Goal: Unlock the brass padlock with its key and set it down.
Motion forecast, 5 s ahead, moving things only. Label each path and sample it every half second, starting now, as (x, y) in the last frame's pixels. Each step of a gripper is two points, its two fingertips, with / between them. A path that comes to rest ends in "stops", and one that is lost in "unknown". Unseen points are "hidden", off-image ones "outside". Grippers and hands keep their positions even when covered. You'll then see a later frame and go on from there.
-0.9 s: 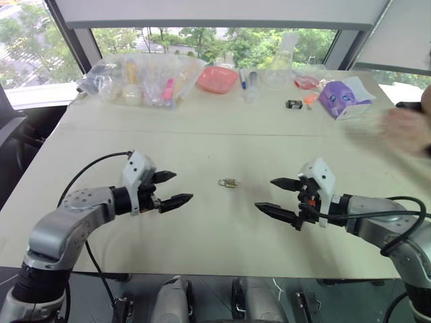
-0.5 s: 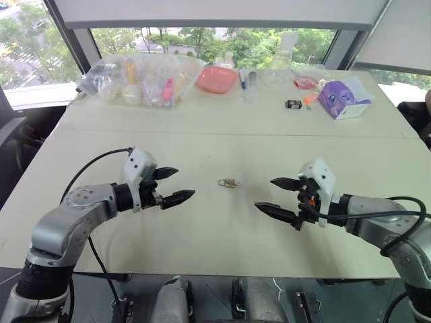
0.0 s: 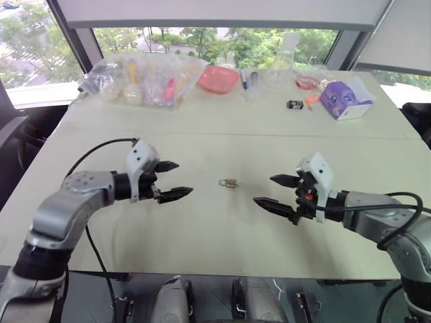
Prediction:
brass padlock: (228, 182) (231, 183) (231, 183) (230, 184) (226, 167) (225, 160) (225, 158) (225, 155) (226, 150) stops
small metal key: (238, 184) (241, 184) (241, 184) (240, 187) (238, 168) (237, 160) (237, 158) (237, 154) (238, 147) stops
left gripper: (180, 166)/(194, 189) (226, 164)/(226, 190) (238, 174)/(235, 199) (236, 181)/(236, 190) (233, 162)/(233, 173) (233, 154)/(232, 165) (234, 152)/(233, 164) (233, 148)/(232, 160) (234, 142)/(232, 154) (234, 138)/(232, 151) (236, 141)/(232, 155)
right gripper: (269, 178)/(253, 199) (259, 184)/(242, 205) (267, 182)/(246, 200) (267, 179)/(245, 194) (249, 162)/(233, 167) (240, 158)/(230, 159) (237, 158)/(233, 159) (236, 152)/(234, 153) (238, 142)/(236, 144) (237, 139)/(234, 142) (234, 143)/(227, 146)

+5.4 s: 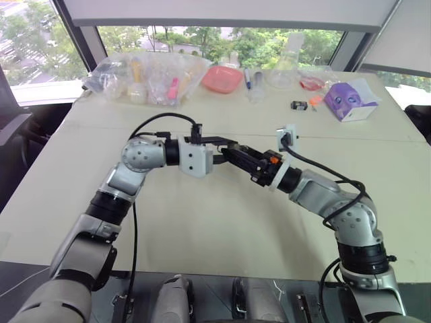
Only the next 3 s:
brass padlock: (228, 149) (228, 151) (230, 151) (233, 149) (230, 148) (230, 148) (234, 159)
small metal key: (240, 149) (240, 152) (243, 154) (245, 151) (241, 150) (242, 153) (244, 163)
left gripper: (238, 143)/(232, 157) (239, 143)/(234, 160) (228, 134)/(230, 158) (212, 120)/(224, 151) (214, 120)/(227, 149) (208, 122)/(221, 149) (196, 142)/(210, 166)
right gripper: (232, 145)/(221, 149) (231, 147)/(224, 150) (232, 147)/(229, 149) (234, 145)/(231, 147) (231, 144)/(227, 146) (232, 146)/(228, 148) (235, 156)/(232, 158)

